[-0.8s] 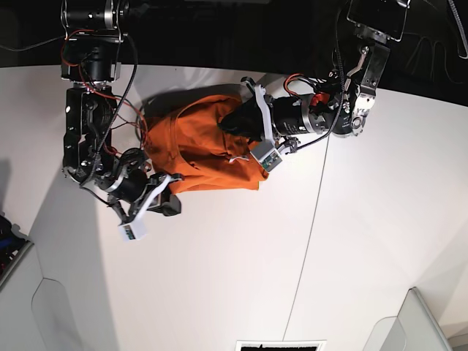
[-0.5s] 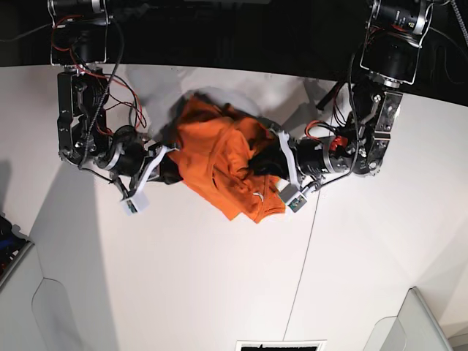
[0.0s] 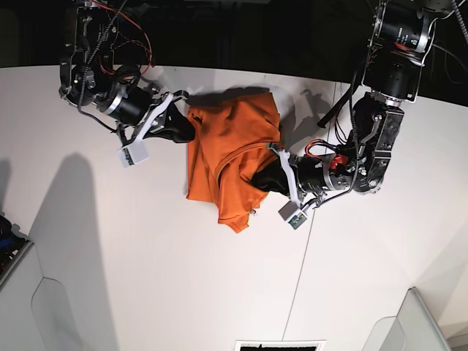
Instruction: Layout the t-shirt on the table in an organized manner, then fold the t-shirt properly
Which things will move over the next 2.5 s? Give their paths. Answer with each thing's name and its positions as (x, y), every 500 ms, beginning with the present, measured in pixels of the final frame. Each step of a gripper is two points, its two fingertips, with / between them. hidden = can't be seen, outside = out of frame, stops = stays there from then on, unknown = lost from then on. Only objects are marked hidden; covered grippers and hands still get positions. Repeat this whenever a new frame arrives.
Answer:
robot's left gripper: (254, 186)/(250, 182) (263, 201)/(260, 196) (282, 179)/(278, 175) (259, 145)/(255, 142) (305, 156)/(301, 152) (359, 69)/(355, 66)
robot's right gripper: (187, 146)/(187, 146) (113, 179)/(113, 179) (233, 208)/(233, 208) (239, 187)/(239, 187) (240, 197)/(239, 197) (196, 61)/(196, 61)

